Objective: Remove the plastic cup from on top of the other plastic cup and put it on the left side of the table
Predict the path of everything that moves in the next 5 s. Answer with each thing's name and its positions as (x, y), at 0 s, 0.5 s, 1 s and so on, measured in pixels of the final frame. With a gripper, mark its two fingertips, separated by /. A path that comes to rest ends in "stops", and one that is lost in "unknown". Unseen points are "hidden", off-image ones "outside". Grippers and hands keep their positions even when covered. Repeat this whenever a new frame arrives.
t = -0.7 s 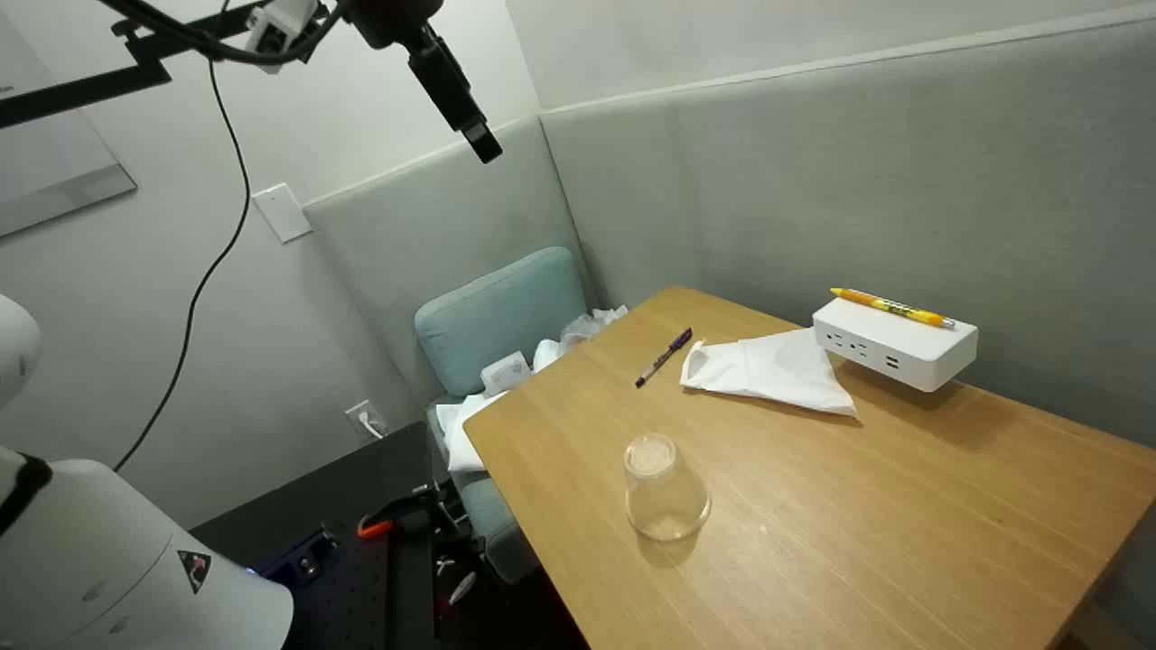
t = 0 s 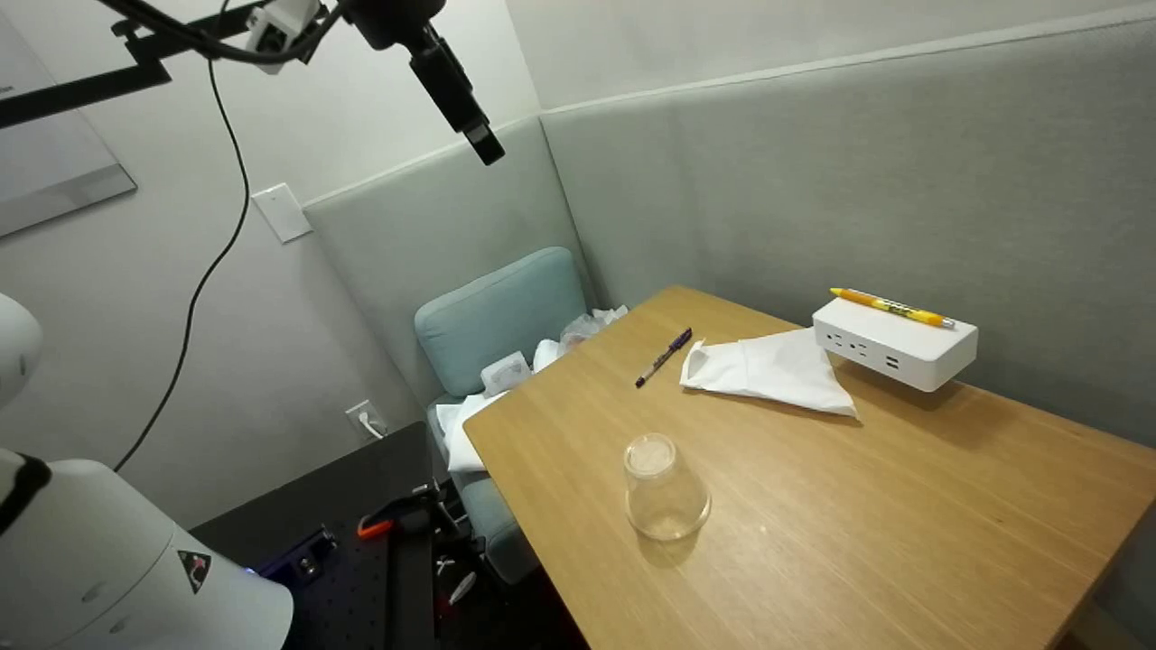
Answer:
clear plastic cup: (665, 487) (665, 487) (665, 487) (665, 487) (665, 487) (665, 487) (665, 487) (665, 487) (666, 485) (671, 477) (666, 452)
gripper: (498, 155)/(483, 127) (525, 243)/(518, 206) (567, 390)/(568, 335) (590, 458)/(595, 395) (592, 458)/(597, 395) (611, 470)/(615, 407) (640, 481)/(641, 418) (643, 488)/(647, 425) (653, 487)/(656, 442) (657, 483)/(660, 439) (661, 464)/(664, 419)

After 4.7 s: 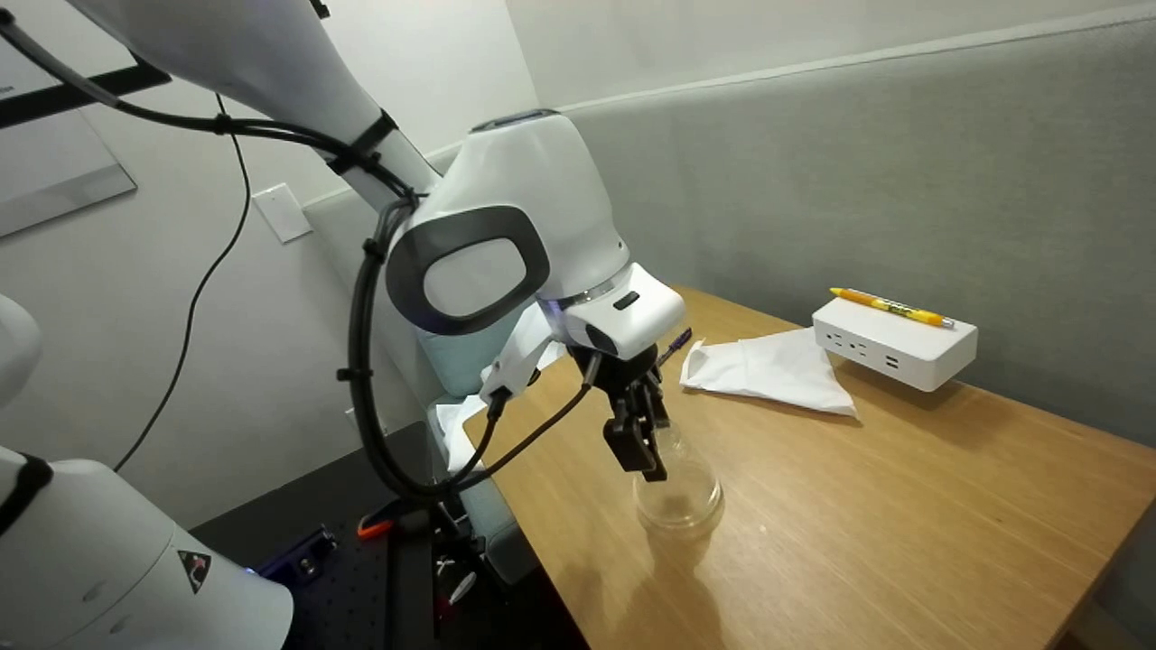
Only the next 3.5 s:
clear plastic cup: (674, 471) (660, 436) (647, 401) (608, 358) (565, 333) (572, 376) (591, 397) (591, 397)
gripper: (659, 475)/(662, 427) (661, 459)/(664, 414) (641, 431)/(644, 390) (601, 327)/(598, 296) (557, 326)/(549, 304) (569, 368)/(555, 350) (590, 390)/(572, 369) (584, 368)/(561, 340)

